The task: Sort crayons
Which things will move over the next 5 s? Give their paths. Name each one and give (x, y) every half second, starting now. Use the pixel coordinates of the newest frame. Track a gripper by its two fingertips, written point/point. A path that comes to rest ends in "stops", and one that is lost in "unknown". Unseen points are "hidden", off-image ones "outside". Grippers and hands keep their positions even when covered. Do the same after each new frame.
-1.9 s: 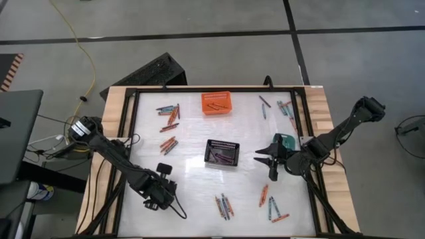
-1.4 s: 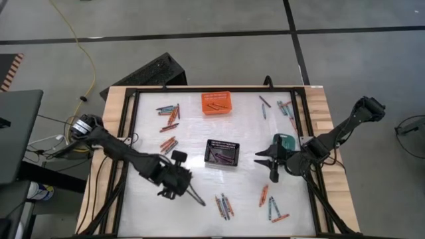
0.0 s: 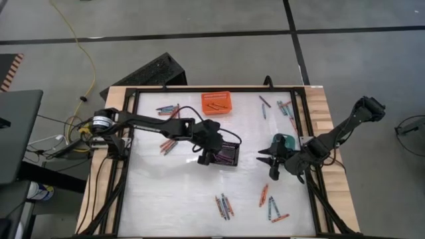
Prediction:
teal crayon: (264, 111) (264, 111) (264, 111) (264, 111) (264, 111) (264, 111) (263, 111) (262, 114) (264, 120) (267, 124) hidden
robot's left gripper: (222, 148)/(222, 149) (222, 149)/(221, 151) (223, 154)/(221, 161) (219, 175)/(216, 182) (212, 178)/(210, 186) (195, 173)/(194, 181) (188, 176)/(186, 184) (188, 177)/(186, 185) (188, 177)/(185, 185) (188, 176)/(186, 185) (190, 172)/(188, 180)
robot's right gripper: (257, 158)/(258, 152) (256, 153)/(258, 148) (258, 134)/(261, 131) (262, 120)/(268, 117) (257, 116)/(263, 113) (260, 111)/(265, 109) (260, 116)/(265, 115) (261, 121)/(261, 121) (258, 121)/(258, 121) (267, 138)/(267, 138) (283, 157)/(283, 157)

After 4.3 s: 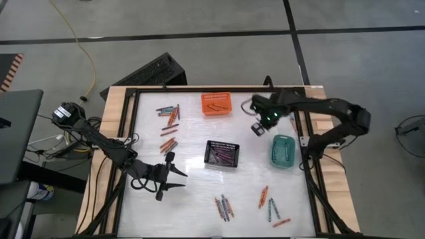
teal crayon: (267, 124) hidden hidden hidden hidden hidden hidden hidden (282, 152) stops
robot's left gripper: (188, 177)/(186, 185) (189, 173)/(187, 181) (191, 173)/(188, 181) (191, 171)/(189, 179) (191, 172)/(189, 180) (191, 172)/(189, 180) (191, 171)/(189, 179) (190, 160)/(190, 167) (189, 155)/(190, 162) stops
robot's right gripper: (264, 127)/(264, 127) (276, 153)/(276, 153) (287, 159)/(287, 159) (283, 157)/(283, 157) (285, 155)/(286, 154) (283, 152)/(287, 151) (268, 184)/(270, 179) (291, 217)/(289, 209) (291, 223)/(288, 216) (287, 226)/(284, 219) (287, 225)/(287, 225)

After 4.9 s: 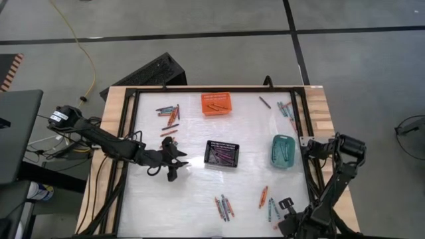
orange crayon: (282, 224) (280, 232) (255, 222) (235, 191) (225, 161) (216, 140) (207, 118) (206, 103) (216, 98) (218, 94) (218, 97)
robot's left gripper: (188, 155)/(189, 162) (188, 157)/(188, 164) (187, 158)/(188, 165) (187, 158)/(188, 165) (186, 145)/(188, 152) (184, 139)/(187, 145) (196, 145)/(198, 151) (196, 126)/(199, 134) (193, 117)/(197, 124) (194, 122)/(196, 128) (190, 134)/(192, 139)
robot's right gripper: (287, 226)/(287, 224) (289, 231)/(289, 231) (263, 225)/(263, 225) (235, 193)/(235, 193) (222, 147)/(222, 147) (208, 110)/(208, 110) (210, 103)/(210, 103) (208, 106)/(208, 106) (220, 101)/(220, 101) (221, 97)/(221, 97) (219, 104)/(219, 104)

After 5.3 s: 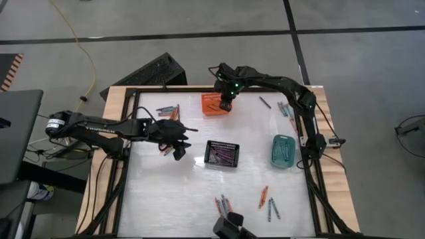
orange crayon: hidden hidden hidden (169, 133) (169, 133) (168, 133) (168, 134) (172, 132) (186, 125) (206, 118) (214, 105)
robot's left gripper: (189, 139)/(191, 144) (179, 142)/(181, 148) (157, 133)/(160, 139) (162, 133)/(165, 139) (167, 133)/(169, 137) (170, 131)/(172, 135) (170, 135)/(170, 137) (175, 133)/(175, 133) (190, 127)/(190, 127) (208, 115)/(208, 115) (212, 103)/(212, 103)
robot's right gripper: (221, 103)/(221, 103) (219, 104)/(221, 100) (215, 107)/(216, 102) (216, 123)/(216, 117) (222, 134)/(222, 128) (223, 135)/(223, 129) (223, 135)/(223, 128) (223, 135)/(223, 129) (233, 142)/(233, 136) (239, 147)/(239, 141) (245, 152)/(246, 145)

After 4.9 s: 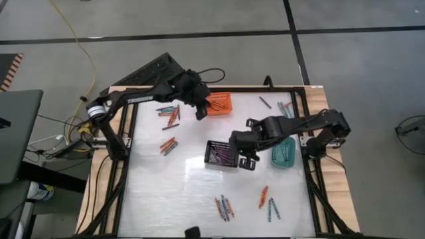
robot's left gripper: (211, 105)/(211, 105) (219, 98)/(219, 99) (216, 99)/(218, 104) (197, 98)/(198, 105) (165, 102)/(168, 110) (161, 119)/(164, 127) (161, 139)/(165, 146) (156, 139)/(160, 146) (155, 136)/(159, 140) (161, 130)/(165, 135) (161, 128)/(164, 133)
robot's right gripper: (242, 151)/(243, 144) (251, 150)/(254, 143) (246, 142)/(249, 136) (227, 130)/(229, 123) (200, 134)/(199, 128) (187, 134)/(186, 129) (179, 134)/(178, 128) (177, 132)/(177, 126) (184, 126)/(184, 119) (193, 131)/(192, 124) (205, 141)/(203, 134)

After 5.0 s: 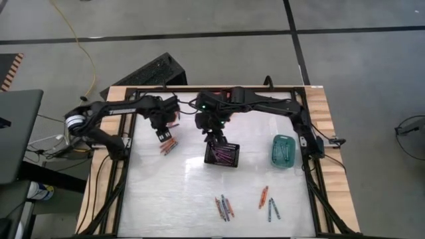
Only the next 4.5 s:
purple crayon: (171, 127) (171, 127) (171, 127) (171, 127) (171, 127) (174, 127) (185, 129) (201, 131) (212, 133) (220, 136)
robot's left gripper: (161, 128)/(164, 133) (164, 127)/(166, 132) (166, 126)/(168, 130) (166, 130)/(166, 132) (167, 131)/(167, 132) (170, 132)/(170, 132) (178, 129)/(178, 129) (198, 136)/(198, 136) (204, 135)/(204, 135) (214, 139)/(214, 139)
robot's right gripper: (205, 141)/(203, 134) (209, 140)/(208, 133) (211, 140)/(209, 133) (211, 140)/(209, 133) (211, 140)/(209, 134) (211, 140)/(209, 134) (219, 133)/(218, 126) (243, 113)/(243, 106) (249, 107)/(249, 100) (247, 110)/(247, 103)

